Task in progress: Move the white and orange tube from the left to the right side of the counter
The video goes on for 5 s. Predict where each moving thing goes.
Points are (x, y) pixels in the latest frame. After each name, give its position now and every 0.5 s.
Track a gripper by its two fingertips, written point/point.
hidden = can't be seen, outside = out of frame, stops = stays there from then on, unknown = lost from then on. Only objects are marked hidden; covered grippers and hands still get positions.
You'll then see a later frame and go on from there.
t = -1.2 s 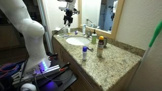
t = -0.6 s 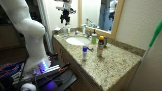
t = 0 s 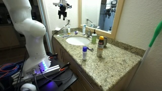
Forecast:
white and orange tube: (69, 30) (69, 30) (69, 30) (69, 30) (69, 30) (69, 30) (69, 29) (69, 29) (70, 28) (71, 23) (73, 17)
gripper: (64, 20)/(60, 19) (67, 22)/(64, 21) (67, 22)/(64, 21) (68, 24)/(66, 23) (69, 24)/(66, 23) (70, 25)/(68, 24) (71, 27)/(68, 25) (69, 27)/(68, 26) (69, 26)/(69, 26) (71, 17)/(71, 17) (73, 9)/(73, 9)

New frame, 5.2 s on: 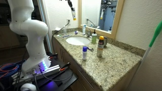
white and orange tube: (74, 14) (81, 11) (83, 7) (91, 9) (102, 10) (105, 17) (110, 28) (112, 37) (112, 45) (111, 49) (111, 50)
gripper: (73, 10)/(73, 10) (80, 6)/(80, 6) (83, 0)/(83, 0) (90, 4)/(90, 4) (102, 3)/(102, 3) (104, 9)/(105, 9) (113, 24)/(113, 24) (113, 29)/(113, 28) (113, 40)/(113, 40) (112, 42)/(112, 42) (111, 44)/(112, 44)

